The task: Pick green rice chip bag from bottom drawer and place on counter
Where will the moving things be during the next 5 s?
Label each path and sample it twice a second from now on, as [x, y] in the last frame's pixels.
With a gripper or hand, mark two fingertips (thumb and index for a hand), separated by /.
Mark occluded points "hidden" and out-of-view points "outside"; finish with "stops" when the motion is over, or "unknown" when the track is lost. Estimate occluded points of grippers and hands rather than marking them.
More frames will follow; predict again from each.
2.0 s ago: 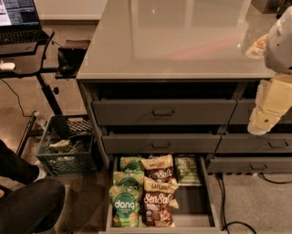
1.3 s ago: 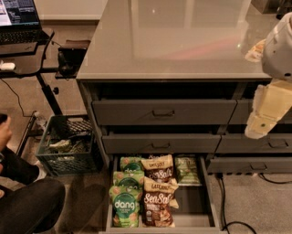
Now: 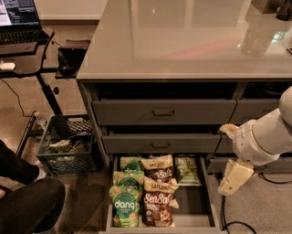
robot gripper: [220, 128]/[222, 193] [219, 132]/[218, 196] [216, 139]/[214, 200] [212, 147]/[208, 205] [211, 154]/[205, 209] [202, 157]/[197, 211] [176, 166]/[175, 216] [169, 169]/[166, 217] [161, 172]/[156, 218] [155, 175]/[149, 219] [149, 177]/[144, 218]
human hand: outside [0, 126]/[1, 118] [0, 127]/[4, 119] [0, 129]/[8, 122] [0, 114]/[6, 106] outside outside outside outside [0, 133]/[12, 125] outside

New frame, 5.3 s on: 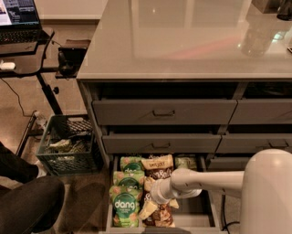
robot gripper: [146, 179]/[141, 217] [143, 176]/[138, 215] [140, 174]/[134, 214] [137, 173]/[132, 213] [138, 173]/[134, 213] [139, 175]/[134, 213] [138, 176]/[133, 214] [137, 176]/[131, 215] [133, 174]/[129, 211] [131, 171]/[128, 210] [129, 172]/[127, 211]

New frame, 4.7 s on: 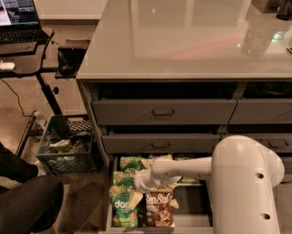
green rice chip bag: [125, 206] [125, 206] [125, 206] [125, 206] [125, 206] [125, 207] [125, 208] [125, 210] [125, 211] stops
robot gripper: [130, 170]/[128, 209] [128, 174]/[126, 212] [125, 178]/[124, 215] [126, 179]/[125, 216] [126, 180]/[126, 217] [126, 184]/[125, 217] [124, 191]/[122, 212] [124, 195]/[122, 211] [124, 195]/[122, 211] [123, 197]/[121, 212] [122, 199]/[121, 213]

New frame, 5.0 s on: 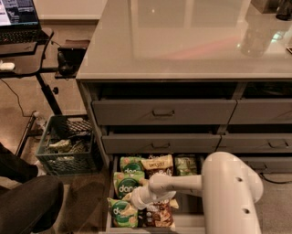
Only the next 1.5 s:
green rice chip bag: [124, 213] [120, 213] [117, 204] [116, 197]
robot gripper: [122, 199]/[121, 213] [117, 200]/[115, 213] [114, 190]/[113, 203] [114, 182]/[113, 195]

